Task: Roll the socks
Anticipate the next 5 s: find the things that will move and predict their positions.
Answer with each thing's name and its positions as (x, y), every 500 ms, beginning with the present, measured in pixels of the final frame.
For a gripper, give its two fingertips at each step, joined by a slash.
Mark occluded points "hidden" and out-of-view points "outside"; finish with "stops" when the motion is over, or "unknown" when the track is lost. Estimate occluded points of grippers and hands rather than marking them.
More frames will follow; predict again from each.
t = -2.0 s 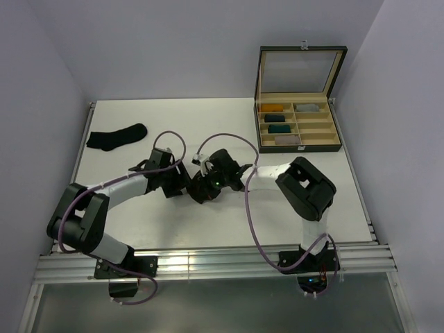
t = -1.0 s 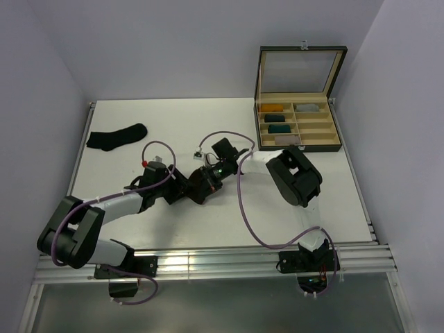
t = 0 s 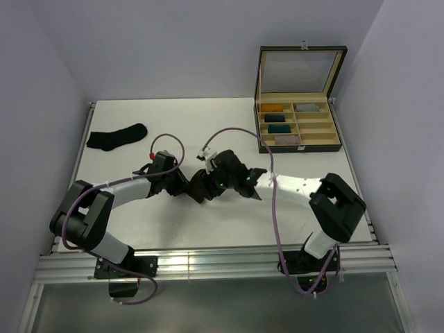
robot's left gripper: (188, 190)/(192, 187) (191, 191)/(196, 188) (192, 191)/(196, 189) (192, 190)/(196, 188) (180, 192)/(195, 184) (178, 198)/(191, 188) (183, 199)/(193, 188) (188, 195)/(191, 191) (188, 192)/(193, 189) (191, 190)/(196, 188) (191, 189)/(196, 187)
robot's right gripper: (199, 193)/(206, 186) (190, 205)/(196, 196) (194, 203)/(201, 193) (199, 195)/(200, 193) (199, 193)/(199, 193) (197, 195)/(197, 195) (197, 197)/(197, 197) (197, 196)/(200, 196) (196, 196)/(204, 189) (194, 207)/(201, 196) (199, 196)/(199, 196)

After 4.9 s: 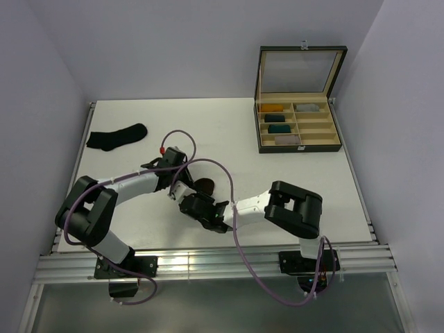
robot's left gripper: (191, 190)/(196, 187) (187, 191)/(199, 185) (175, 196)/(190, 184) (181, 195)/(193, 184) (190, 189)/(193, 186) (191, 187)/(195, 185) (191, 187)/(195, 185) (189, 188)/(196, 184) (179, 193)/(194, 184) (180, 195)/(194, 184) (184, 191)/(196, 180)
robot's right gripper: (197, 201)/(201, 195) (199, 195)/(199, 195) (197, 196)/(197, 196) (198, 194)/(198, 194) (198, 193)/(199, 193) (198, 192)/(206, 186) (194, 200)/(203, 189) (199, 193)/(199, 193) (201, 192)/(201, 192) stops

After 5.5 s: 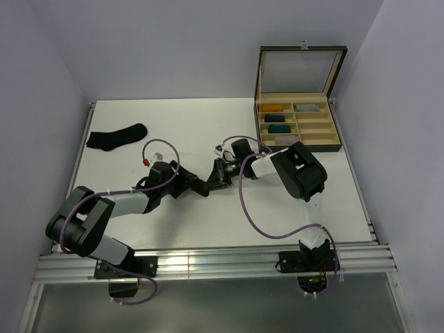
brown sock: (198, 186) (198, 186) (198, 186) hidden hidden hidden hidden hidden hidden hidden (305, 121)
robot's left gripper: (187, 186)/(196, 176) (190, 183)/(198, 175) (191, 181)/(196, 177) (190, 183)/(195, 179) (190, 184)/(196, 180) (190, 184)/(196, 180) (189, 182)/(194, 179) (186, 185)/(193, 180) (143, 167)/(157, 152) (116, 163)/(131, 146) (109, 168)/(129, 153)
robot's right gripper: (204, 189)/(204, 189) (204, 189)/(204, 189) (205, 188)/(205, 188) (204, 180)/(216, 174) (193, 197)/(204, 185) (194, 198)/(203, 186) (197, 191)/(197, 190) (200, 195)/(201, 193) (211, 195)/(213, 193) (248, 154)/(251, 154) (301, 122)/(303, 124)

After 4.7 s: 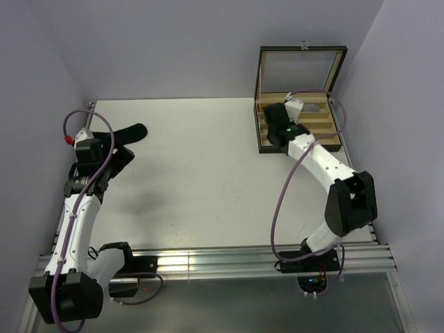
brown sock: hidden (305, 121) (312, 123) (312, 125) (314, 129) stops
robot's left gripper: (113, 169)/(131, 152) (106, 170)/(126, 154) (102, 173)/(122, 156) (102, 173)/(122, 157) (104, 173)/(124, 157) (105, 174)/(125, 158) (105, 174)/(125, 158) (106, 173)/(125, 158) (106, 174)/(126, 158) (107, 173)/(126, 158) (110, 173)/(129, 157)
robot's right gripper: (279, 135)/(282, 136) (306, 121)/(308, 123) (310, 122)/(312, 123) (310, 125)/(311, 127) (312, 129)/(313, 132) (309, 122)/(313, 133) (308, 121)/(313, 132) (313, 122)/(317, 129) (314, 121)/(315, 124) (313, 125)/(314, 128) (327, 88)/(339, 100)

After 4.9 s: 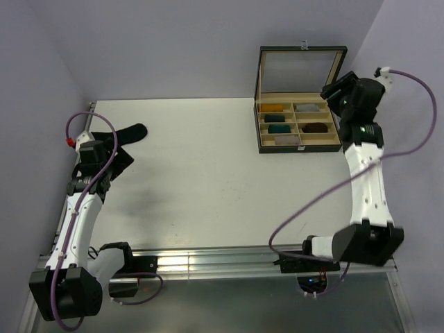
black sock: (117, 138) (117, 138) (118, 139) (127, 142) (172, 155) (191, 160) (191, 160) (193, 166) (198, 180) stops
robot's left gripper: (110, 173)/(128, 157) (115, 157)/(131, 140) (116, 136)/(130, 121) (128, 139)/(141, 124) (188, 152)/(204, 138) (171, 160)/(188, 148) (182, 166)/(199, 156) (192, 182)/(209, 172) (185, 183)/(203, 172) (132, 180)/(148, 164) (127, 184)/(143, 168)
robot's right gripper: (326, 87)/(337, 99) (313, 135)/(330, 147) (284, 157)/(301, 163) (279, 161)/(296, 165) (276, 164)/(292, 167) (269, 168)/(282, 169) (253, 177)/(266, 177) (239, 184)/(251, 182) (221, 190)/(233, 184) (193, 205)/(199, 195) (191, 211)/(194, 202)

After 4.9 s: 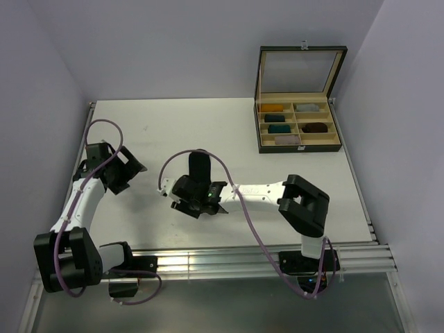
black sock: (198, 179) (198, 178) (198, 171) stops
robot's left gripper: (129, 185)/(145, 169) (127, 184)/(143, 168) (129, 184)/(144, 169) (129, 185)/(145, 169) (130, 185)/(145, 169) (130, 185)/(145, 169) (132, 186)/(147, 170) (150, 189)/(165, 175) (168, 188)/(181, 176) (177, 185)/(185, 177) (180, 183)/(185, 177)
robot's right gripper: (190, 210)/(194, 201) (190, 212)/(194, 204) (187, 203)/(190, 197) (193, 196)/(197, 190) (194, 196)/(198, 190) (194, 197)/(197, 192) (193, 193)/(193, 193) (189, 193)/(189, 193) (192, 191)/(192, 191) stops

